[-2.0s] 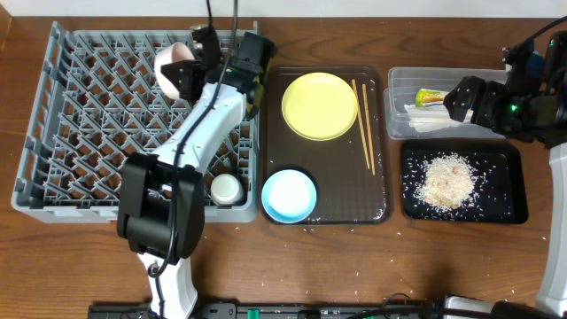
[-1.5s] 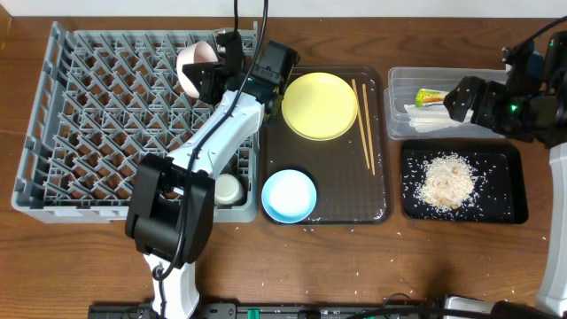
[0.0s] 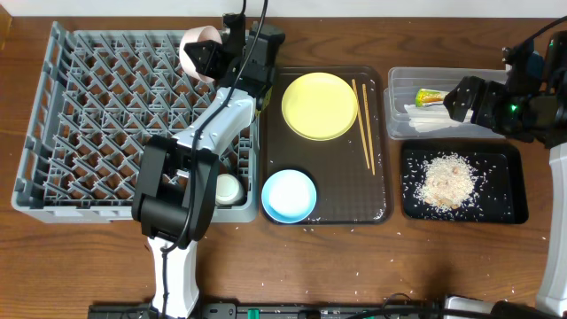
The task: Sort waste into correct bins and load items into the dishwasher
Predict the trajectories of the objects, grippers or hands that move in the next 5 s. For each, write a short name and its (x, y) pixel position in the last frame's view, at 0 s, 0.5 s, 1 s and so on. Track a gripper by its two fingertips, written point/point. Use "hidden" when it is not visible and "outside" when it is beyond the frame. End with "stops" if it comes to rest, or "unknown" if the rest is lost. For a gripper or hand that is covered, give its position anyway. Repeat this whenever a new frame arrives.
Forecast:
pink bowl: (201, 54) (221, 58) (231, 79) stops
light blue bowl: (289, 196) (289, 196) (289, 196) (289, 196) (289, 196) (293, 195) (298, 194) (311, 192) stops
robot's left gripper: (186, 49)/(187, 49) (205, 59)/(207, 60) (211, 71)/(226, 83) (241, 75)/(271, 86) (272, 140)/(300, 139) (307, 191)/(333, 198) (322, 189)/(347, 195) (342, 189)/(366, 196) (297, 166)/(322, 172) (284, 179)/(307, 188) (291, 185)/(305, 191)

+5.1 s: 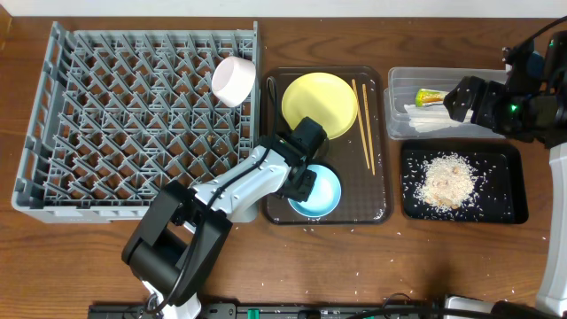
light blue bowl: (315, 191) (317, 182) hidden (203, 116) (202, 116) (212, 120) (221, 123) (230, 141) (233, 148) stops
robot's left gripper: (293, 186)/(303, 190) (299, 183)/(300, 183) (222, 126)/(224, 127) (187, 114)/(188, 114) (187, 117)/(188, 117) (188, 123)/(189, 122) (205, 133)/(210, 134) (212, 150)/(240, 153) (272, 116)/(310, 113) (292, 139)/(317, 129) (293, 134)/(309, 121)

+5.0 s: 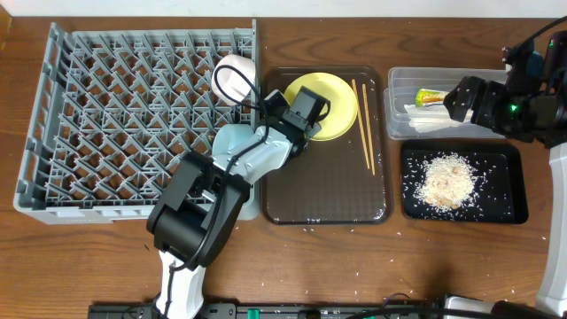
yellow plate: (320, 106) (329, 100) (333, 113) (328, 117) (328, 118) (328, 118) (331, 118) (343, 116) (341, 105) (338, 81) (238, 66)
robot's left gripper: (293, 134)/(309, 121) (308, 128)/(310, 126) (300, 130)/(301, 129) (278, 100)/(280, 100) (277, 116)/(299, 104) (297, 138)/(314, 126) (303, 138)/(316, 129) (311, 132)/(312, 132) (307, 113)/(308, 112) (294, 89)/(295, 89) (194, 76)/(196, 76)

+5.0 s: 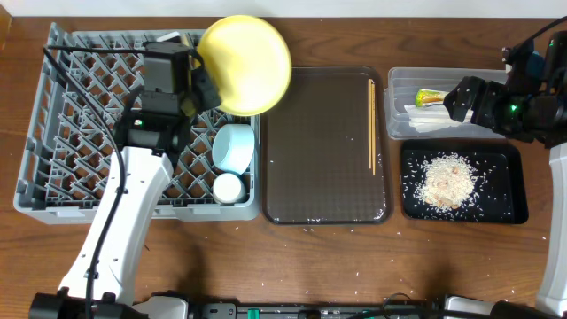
yellow plate: (243, 66) (167, 66) (169, 77) (177, 88) (183, 97) (183, 97) hidden (183, 97) stops
robot's left gripper: (201, 76)/(203, 76) (120, 68)/(122, 67) (124, 77)/(126, 77) (131, 62)/(167, 64) (119, 59)/(166, 54) (179, 93)/(220, 89) (218, 101)/(256, 96) (259, 112)/(295, 111) (268, 108)/(304, 108) (290, 110)/(328, 112) (302, 110)/(336, 112)

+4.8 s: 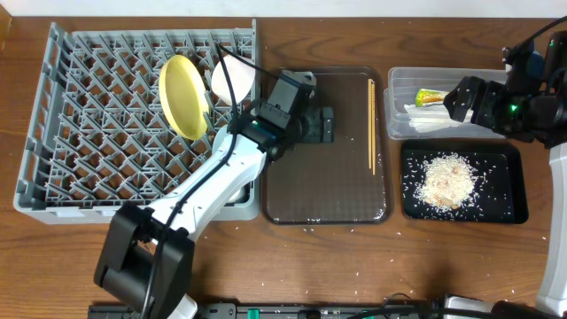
wooden chopstick: (369, 124) (369, 124) (369, 124) (369, 124) (361, 122) (317, 98) (228, 107) (211, 124) (212, 131) stops
robot's left gripper: (299, 115)/(335, 117) (314, 97)/(349, 99) (334, 122)/(365, 128) (345, 130)/(375, 138) (353, 133)/(359, 135) (321, 122)/(323, 122) (219, 116)/(221, 116) (197, 131)/(223, 132) (242, 96)/(270, 96) (291, 111)/(317, 112) (332, 127)/(361, 131)

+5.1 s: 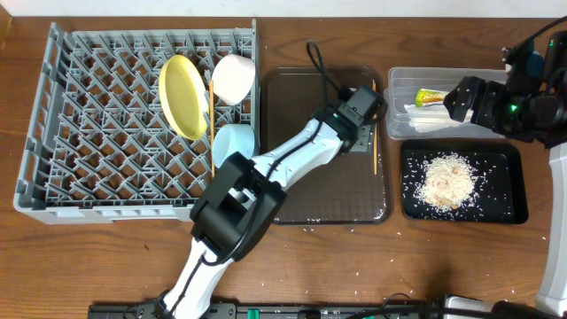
wooden chopstick: (375, 128) (375, 128) (375, 128) (363, 130) (351, 132) hidden hidden (200, 144) stops
robot's left gripper: (339, 130)/(368, 134) (354, 128)/(383, 134) (356, 133)/(380, 139) (359, 132)/(381, 139) (348, 137)/(350, 137) (240, 91)/(241, 91) (200, 113)/(225, 113) (183, 105)/(221, 103) (158, 118)/(210, 112) (144, 131)/(198, 123) (95, 163)/(148, 146)

